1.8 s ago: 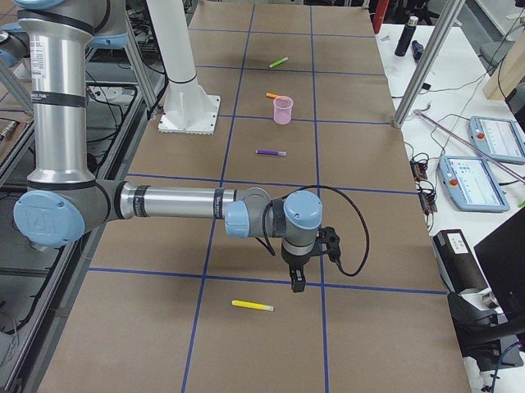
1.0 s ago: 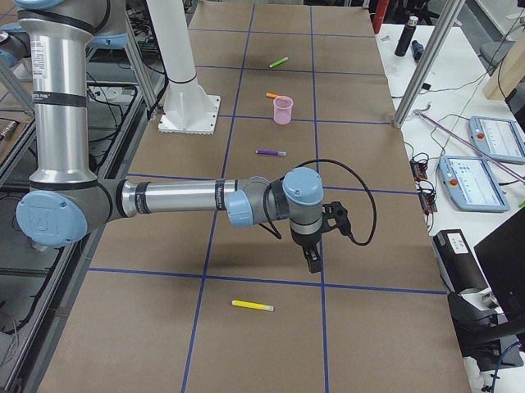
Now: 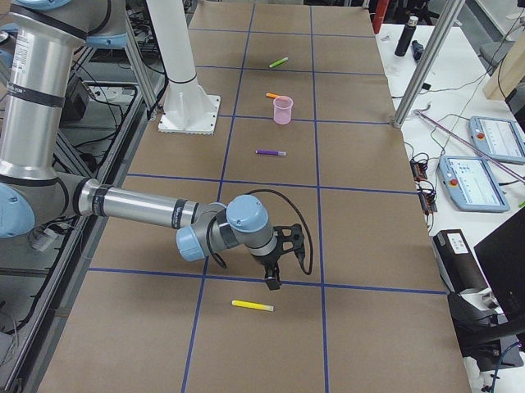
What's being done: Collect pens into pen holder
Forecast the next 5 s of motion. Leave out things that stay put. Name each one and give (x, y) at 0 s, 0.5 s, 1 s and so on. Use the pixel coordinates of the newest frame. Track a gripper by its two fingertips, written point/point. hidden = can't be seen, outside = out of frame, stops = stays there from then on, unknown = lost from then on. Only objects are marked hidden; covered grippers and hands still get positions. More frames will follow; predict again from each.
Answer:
yellow pen: (253, 305) (253, 305) (253, 305) (253, 305) (252, 306) (252, 307) (262, 292) (272, 278) (285, 252) (304, 196) (323, 141)
robot's right gripper: (276, 255)/(278, 284) (273, 267)/(270, 294) (268, 284)/(265, 308) (266, 295)/(263, 312) (264, 301)/(262, 314) (264, 305)/(262, 316) (266, 305)/(265, 312) (273, 295)/(272, 300) (303, 248)/(303, 252) (332, 192)/(334, 197) (338, 134)/(341, 137)

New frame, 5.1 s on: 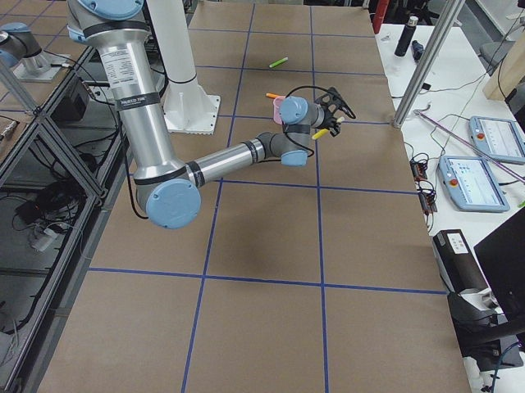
yellow pen: (327, 129) (315, 101) (306, 91) (299, 92) (292, 93) (288, 97) (286, 103) (284, 108) hidden hidden hidden
robot's left gripper: outside/(312, 0) outside/(312, 2) outside/(313, 5) outside/(313, 5) outside/(313, 5) outside/(314, 5) outside/(314, 7) (315, 10)/(312, 15) (299, 18)/(300, 21) (286, 37)/(289, 41) (282, 46)/(287, 52)
robot's right gripper: (337, 123)/(339, 126) (322, 90)/(324, 93) (305, 78)/(307, 81) (296, 85)/(297, 87) (295, 88)/(296, 90) (294, 85)/(296, 90) (294, 75)/(300, 89) (312, 88)/(317, 103) (327, 107)/(329, 123) (337, 137)/(338, 156) (330, 166)/(334, 187)

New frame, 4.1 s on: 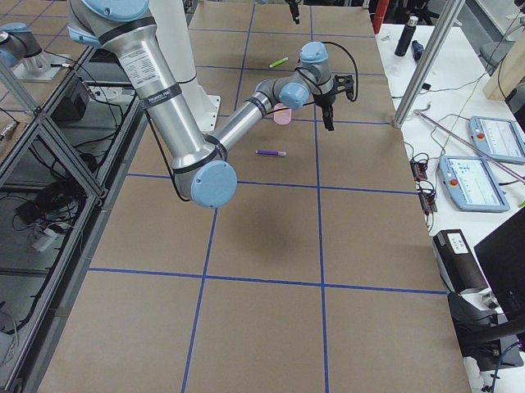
green pen: (279, 62) (279, 62) (279, 62) (279, 62) (279, 62) (279, 62) (279, 62) (278, 62) (278, 62) (286, 60) (294, 58)
robot's left gripper: (294, 22)/(297, 26) (284, 41)/(287, 46) (283, 48)/(288, 54) (283, 56)/(289, 63) (283, 58)/(287, 64) (282, 59)/(286, 63) (281, 59)/(285, 64) (281, 60)/(284, 64) (281, 61)/(283, 63) (282, 60)/(283, 62) (294, 56)/(295, 57)
robot's right gripper: (330, 113)/(331, 130) (337, 148)/(340, 167) (327, 170)/(332, 191) (326, 173)/(330, 194) (326, 174)/(330, 195) (326, 174)/(330, 195) (326, 175)/(330, 196) (326, 175)/(330, 196) stops

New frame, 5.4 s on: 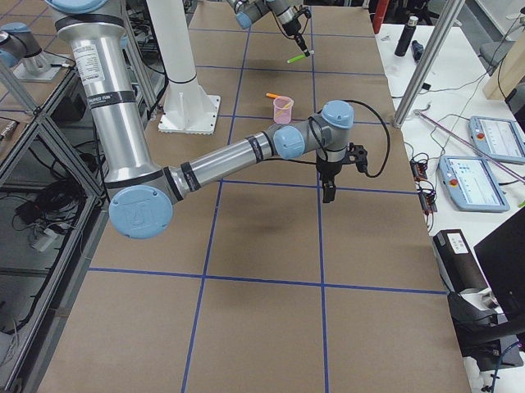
green pen: (300, 56) (300, 69) (299, 81) (297, 89) (293, 93) (289, 101) (284, 107) hidden hidden hidden hidden
robot's left gripper: (307, 56)/(307, 57) (305, 66)/(305, 67) (306, 79)/(306, 81) (304, 87)/(303, 89) (300, 92)/(299, 93) (298, 96)/(296, 98) (298, 89)/(290, 94) (299, 80)/(291, 86) (301, 58)/(297, 65) (302, 38)/(298, 47) (305, 29)/(300, 38)
robot's right gripper: (323, 180)/(326, 201) (323, 180)/(326, 201) (324, 178)/(328, 199) (326, 176)/(329, 197) (326, 176)/(330, 197) (328, 170)/(332, 191) (336, 156)/(340, 177) (333, 141)/(340, 161) (323, 133)/(327, 152) (305, 129)/(305, 146) (289, 133)/(287, 148)

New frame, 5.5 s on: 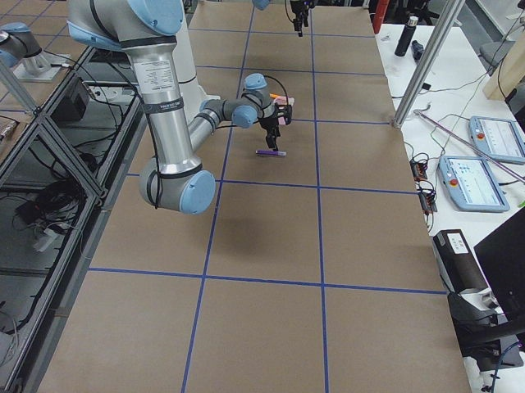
purple pen: (271, 152) (271, 152) (271, 152) (274, 149) (279, 145) (283, 140) (292, 122) (299, 105) (291, 96) (288, 99) (285, 104)
robot's right gripper: (278, 137)/(277, 151) (276, 145)/(276, 159) (278, 146)/(278, 158) (278, 151)/(278, 157) (280, 153)/(280, 155) (291, 140)/(291, 142) (307, 119)/(307, 121) (306, 100)/(306, 103) (297, 93)/(297, 96) (293, 95)/(293, 98) (294, 92)/(293, 100)

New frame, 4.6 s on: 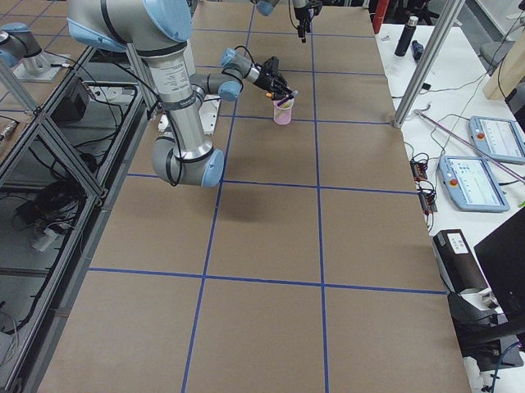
robot's left gripper: (308, 34)/(303, 43) (308, 34)/(304, 43) (307, 45)/(302, 54) (298, 67)/(292, 75) (294, 81)/(288, 89) (288, 87)/(283, 95) (283, 92)/(279, 98) (282, 93)/(278, 100) (280, 96)/(276, 102) (279, 98)/(277, 102) (281, 97)/(280, 99)
robot's right gripper: (293, 95)/(293, 98) (294, 91)/(292, 100) (298, 91)/(296, 107) (310, 109)/(309, 124) (315, 117)/(316, 134) (318, 122)/(321, 139) stops

